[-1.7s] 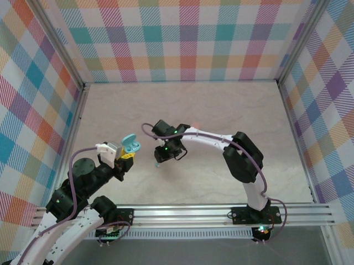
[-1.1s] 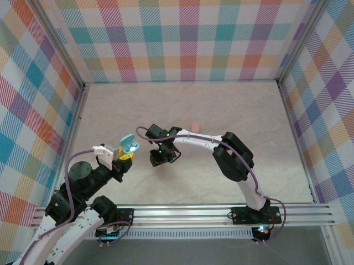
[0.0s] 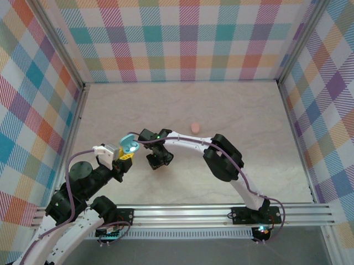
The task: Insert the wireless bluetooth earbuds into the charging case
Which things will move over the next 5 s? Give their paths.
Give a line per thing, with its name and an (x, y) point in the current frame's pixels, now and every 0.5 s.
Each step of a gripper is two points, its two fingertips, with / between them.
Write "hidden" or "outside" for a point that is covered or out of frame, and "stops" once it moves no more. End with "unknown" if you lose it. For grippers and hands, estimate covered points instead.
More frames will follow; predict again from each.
blue charging case: (129, 145) (130, 144) (131, 144) (139, 138) (149, 131) (144, 133) (130, 139) (123, 143) (121, 143) (119, 144) (116, 142)
blue earbud: hidden hidden hidden hidden (166, 169) (146, 179) (145, 183) stops
robot's left gripper: (127, 150)/(132, 153) (127, 150)/(132, 153) (128, 149)/(133, 152) (136, 144)/(141, 147) (147, 137)/(151, 140) (142, 138)/(147, 141) (126, 145)/(132, 148) (119, 150)/(125, 152) (118, 149)/(124, 152) (118, 149)/(123, 152) (113, 148)/(119, 150)
robot's right gripper: (155, 167)/(160, 164) (156, 166)/(160, 164) (159, 157)/(163, 155) (172, 138)/(176, 138) (172, 128)/(175, 127) (175, 144)/(180, 143) (153, 170)/(158, 167) (154, 182)/(153, 175) (148, 186)/(145, 179) (148, 183)/(148, 174) (153, 181)/(161, 177)

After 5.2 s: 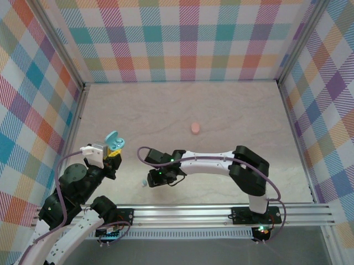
blue charging case: (114, 141) (112, 138) (112, 138) (112, 138) (112, 138) (117, 138) (127, 141) (135, 140) (148, 134) (158, 134) (162, 135)
robot's left gripper: (113, 148)/(119, 150) (111, 145)/(117, 146) (112, 144)/(118, 145) (111, 144)/(117, 146) (111, 144)/(117, 146) (116, 144)/(121, 147) (127, 147)/(132, 150) (132, 146)/(137, 150) (146, 140)/(150, 143) (155, 139)/(160, 142) (159, 140)/(163, 144)
robot's right gripper: (152, 184)/(160, 182) (146, 186)/(154, 186) (141, 184)/(148, 183) (142, 184)/(149, 183) (144, 184)/(149, 183) (158, 175)/(162, 175) (170, 165)/(173, 165) (174, 147)/(179, 147) (172, 141)/(176, 141) (167, 138)/(172, 137) (163, 138)/(167, 138)

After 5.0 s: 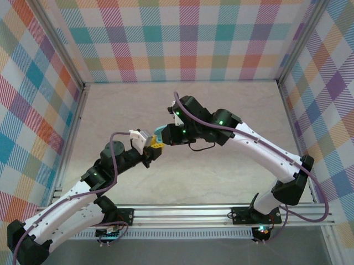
robot's left gripper: (159, 140)/(163, 144) (160, 139)/(164, 143) (160, 140)/(164, 144) (160, 140)/(164, 144) (159, 140)/(163, 144) (159, 141)/(163, 145) (158, 141)/(162, 145) (158, 139)/(162, 143) (162, 135)/(166, 139) (164, 132)/(168, 136) (162, 131)/(169, 137)
robot's right gripper: (163, 138)/(168, 138) (161, 139)/(165, 139) (160, 138)/(165, 137) (159, 139)/(165, 138) (163, 133)/(170, 131) (169, 116)/(177, 115) (163, 131)/(170, 130) (174, 132)/(182, 134) (168, 125)/(173, 131) (166, 128)/(169, 133) (166, 129)/(167, 132)

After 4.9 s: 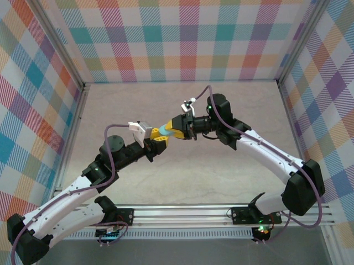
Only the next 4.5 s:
blue charging case: (166, 130) (165, 131) (165, 137) stops
robot's left gripper: (163, 132)/(168, 137) (145, 127)/(163, 138) (128, 140)/(148, 141) (137, 142)/(156, 143) (134, 138)/(154, 139) (132, 116)/(153, 120) (119, 122)/(139, 123) (116, 124)/(136, 126) (112, 133)/(131, 132) (114, 132)/(132, 131)
robot's right gripper: (166, 129)/(168, 132) (165, 127)/(167, 130) (162, 136)/(166, 139) (164, 137)/(169, 139) (169, 135)/(177, 137) (188, 111)/(200, 112) (229, 119)/(248, 120) (240, 127)/(260, 130) (236, 128)/(255, 129) (237, 128)/(255, 129)

